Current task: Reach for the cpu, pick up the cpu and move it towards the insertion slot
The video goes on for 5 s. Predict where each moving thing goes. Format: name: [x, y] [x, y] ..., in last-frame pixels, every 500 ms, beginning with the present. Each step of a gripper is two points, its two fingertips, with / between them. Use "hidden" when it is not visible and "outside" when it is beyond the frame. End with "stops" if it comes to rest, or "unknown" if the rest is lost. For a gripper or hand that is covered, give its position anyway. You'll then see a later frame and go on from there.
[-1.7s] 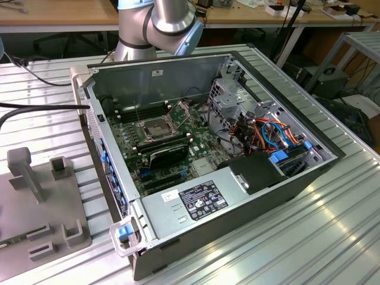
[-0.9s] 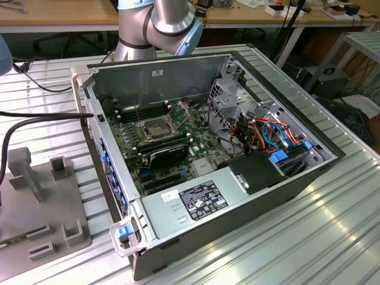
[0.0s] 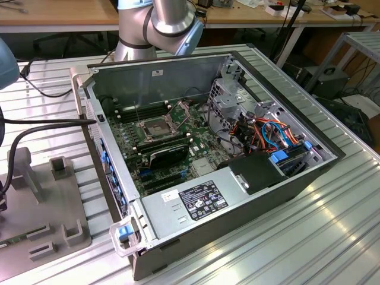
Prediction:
gripper: outside outside [0, 221]/outside outside outside outside outside outside outside outside outside

